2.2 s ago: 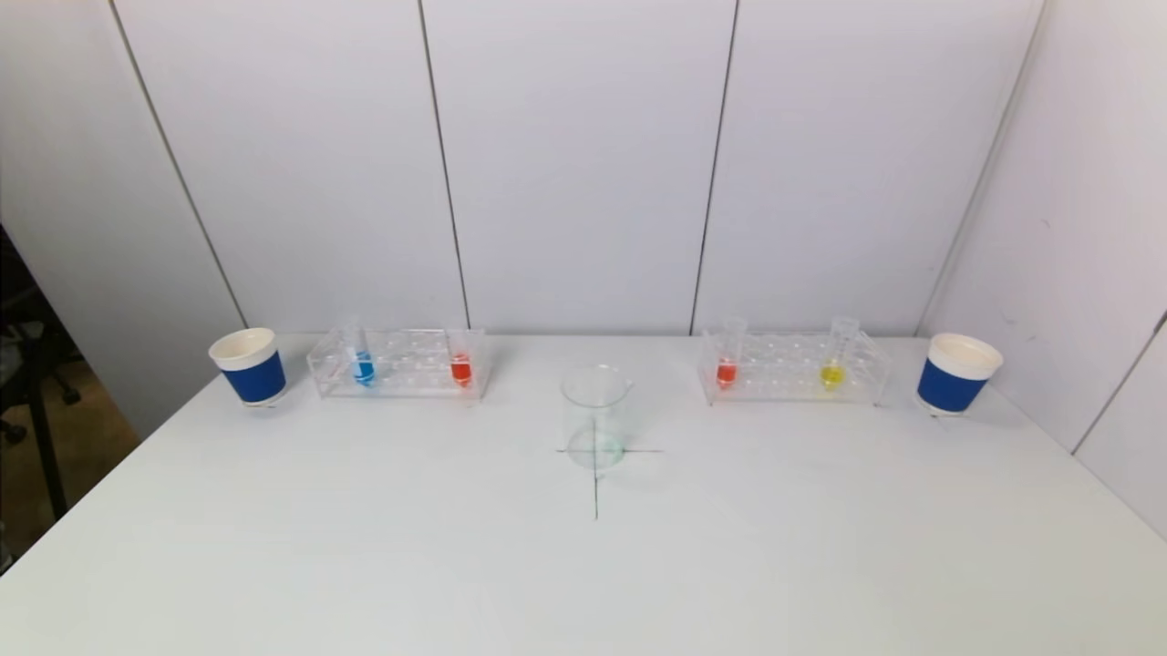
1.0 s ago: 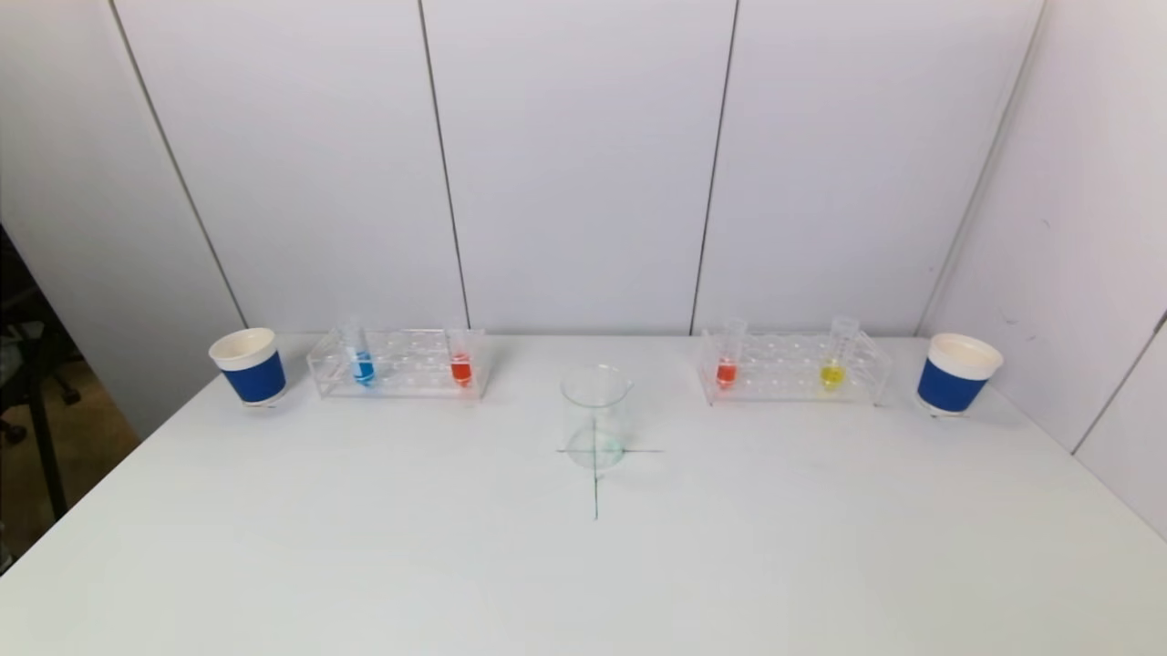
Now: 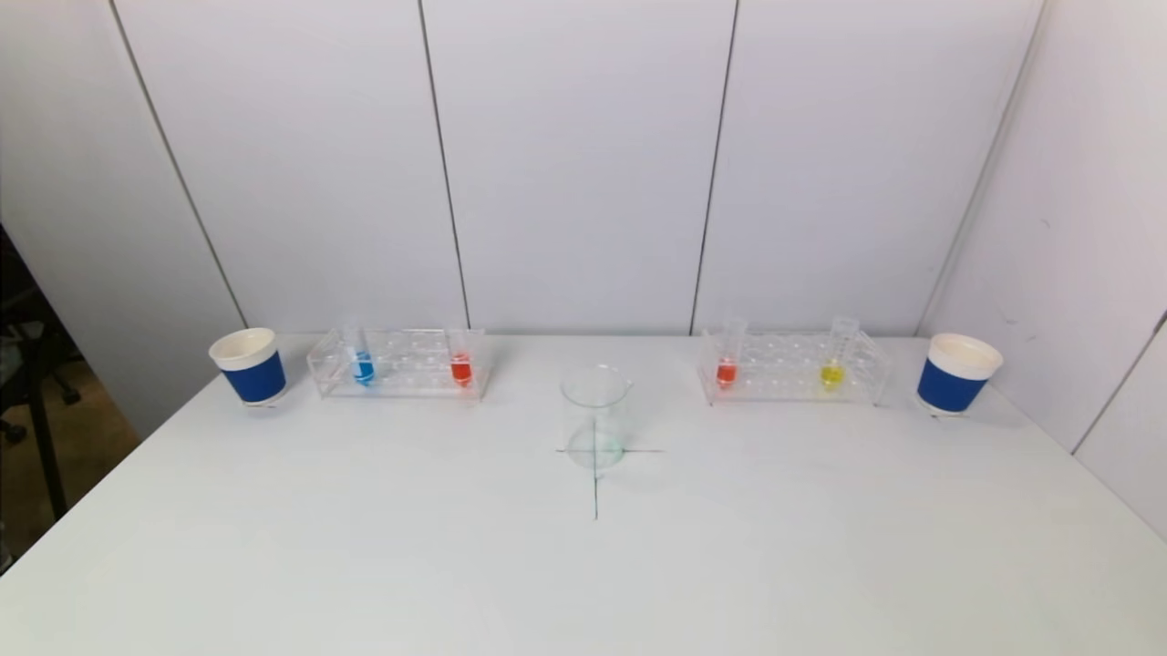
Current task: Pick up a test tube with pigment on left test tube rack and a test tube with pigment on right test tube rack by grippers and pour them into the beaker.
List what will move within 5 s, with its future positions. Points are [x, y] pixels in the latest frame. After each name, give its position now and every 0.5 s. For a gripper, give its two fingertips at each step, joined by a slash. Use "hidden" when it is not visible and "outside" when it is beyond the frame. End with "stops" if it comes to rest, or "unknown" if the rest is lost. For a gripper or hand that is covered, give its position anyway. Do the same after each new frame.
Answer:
robot's right gripper: outside outside [1153, 222]/outside [996, 248]/[1098, 252] [917, 273]/[1007, 274] [882, 299]/[964, 300] [858, 315]/[936, 317] [844, 326]/[920, 329] [837, 328]/[911, 332] [833, 328]/[905, 333] [828, 330]/[898, 336]

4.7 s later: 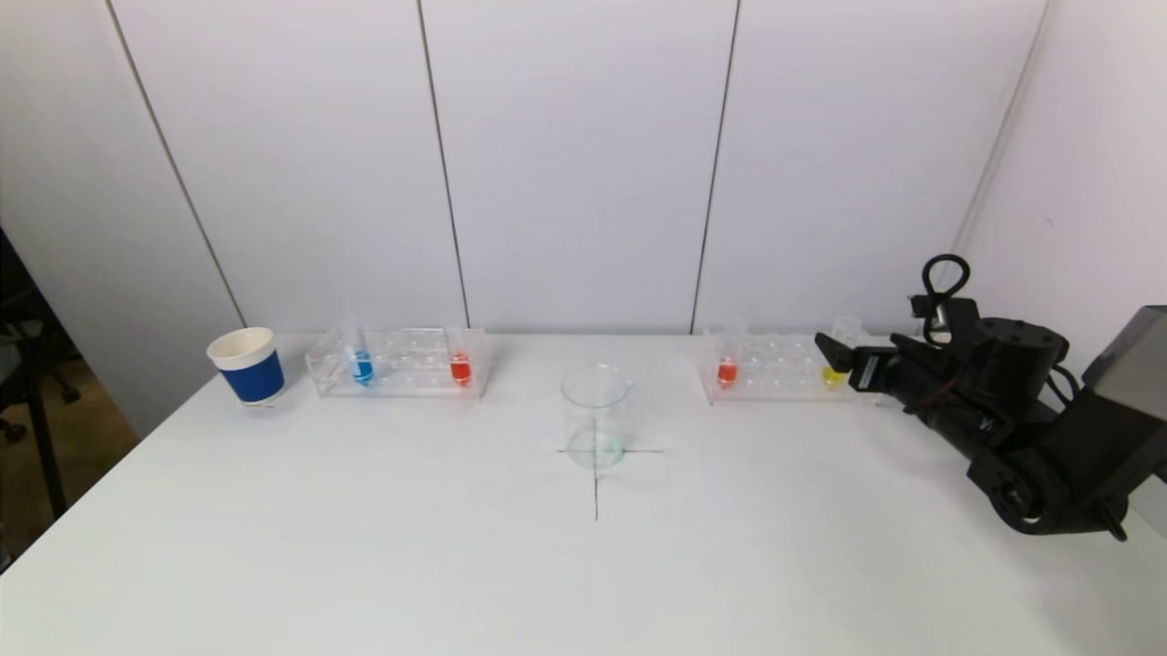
robot's right gripper: [830, 330]/[901, 335] [827, 330]/[897, 335] [826, 326]/[896, 332] [823, 323]/[892, 328] [820, 323]/[888, 328] [814, 323]/[881, 328] [810, 325]/[877, 329] [810, 326]/[877, 330] [809, 326]/[876, 330] [820, 326]/[865, 329] [835, 327]/[851, 328]

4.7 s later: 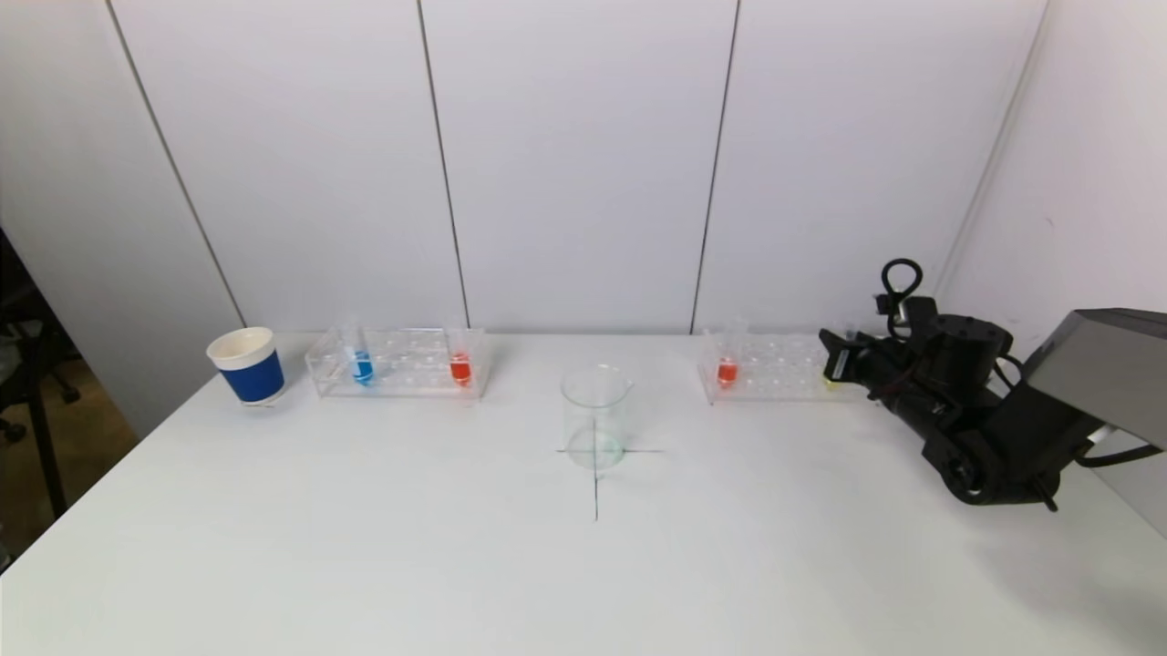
test tube with yellow pigment: [839, 354] [840, 352] [842, 350] [845, 343] [850, 331] [857, 315] [869, 280] [876, 233] [861, 197] [803, 196] [744, 195]
robot's right gripper: [832, 327]/[854, 328] [834, 327]/[851, 328] [835, 325]/[852, 326] [842, 312]/[860, 314] [849, 299]/[866, 300] [854, 283]/[872, 284] [868, 249]/[887, 250] [876, 189]/[896, 189] [857, 150]/[878, 147] [790, 136]/[811, 129] [720, 167]/[740, 155]

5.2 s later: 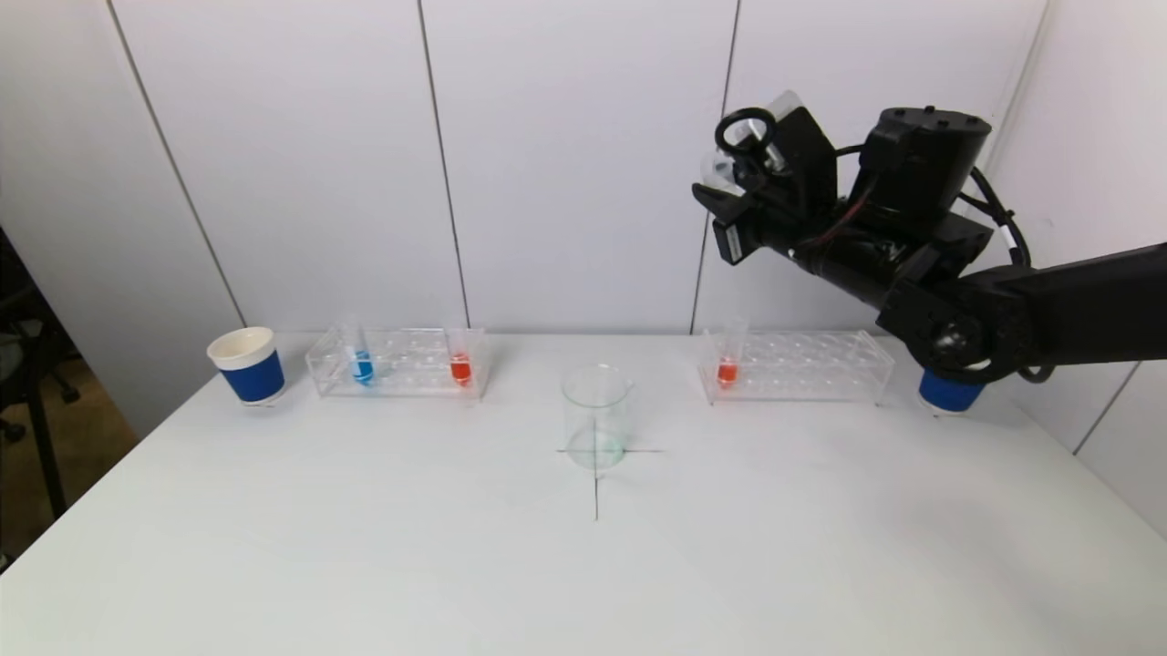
test tube with yellow pigment: [731, 200] [712, 232] [693, 264] [680, 281] [673, 286] [667, 289] [662, 294] [656, 301] [653, 304] [650, 310] [646, 318]
robot's right gripper: [705, 177]/[724, 164] [676, 217]/[694, 203] [663, 252]/[678, 235] [651, 265]/[665, 247] [642, 274]/[655, 256] [637, 278]/[649, 259] [635, 285]/[646, 266] [628, 296]/[638, 276] [627, 298]/[636, 278] [627, 307]/[635, 287] [626, 316]/[632, 297]

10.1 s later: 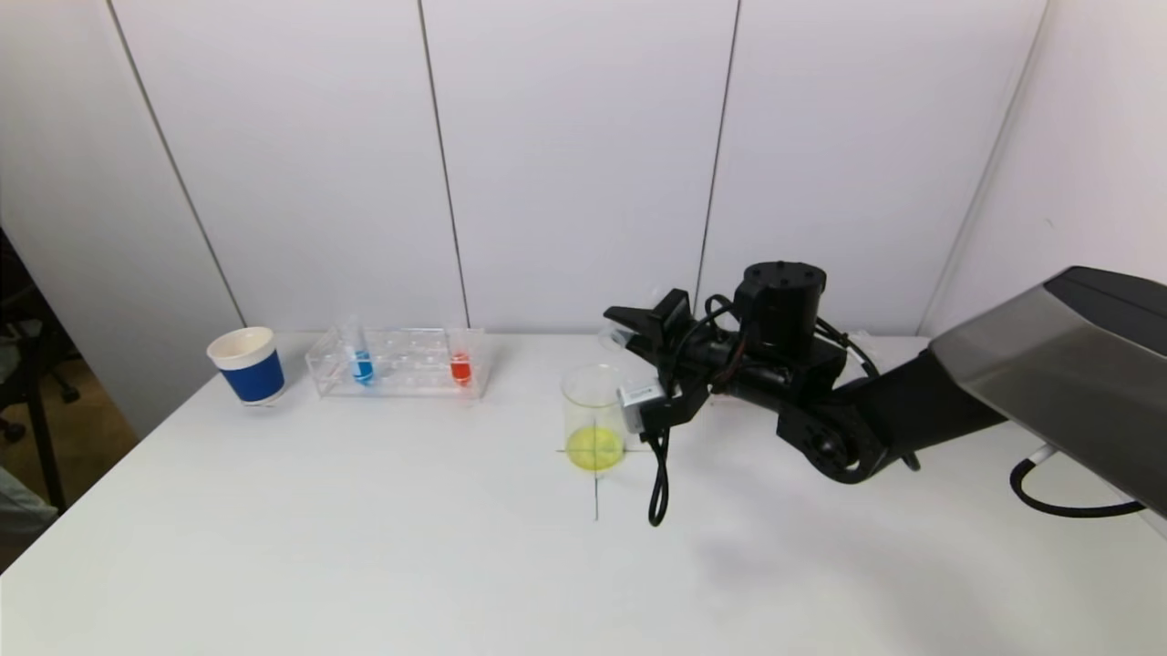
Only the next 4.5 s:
test tube with yellow pigment: [631, 319] [627, 312] [622, 305] [624, 289] [634, 279] [643, 263] [668, 237] [725, 188] [808, 118] [924, 93]
robot's right gripper: [616, 323]/[612, 307] [615, 318]/[611, 302] [601, 306]/[602, 286] [598, 278]/[607, 257] [605, 258]/[620, 240] [614, 231]/[633, 217] [646, 208]/[668, 198] [710, 155]/[733, 149] [799, 87]/[825, 83] [919, 53]/[947, 53]

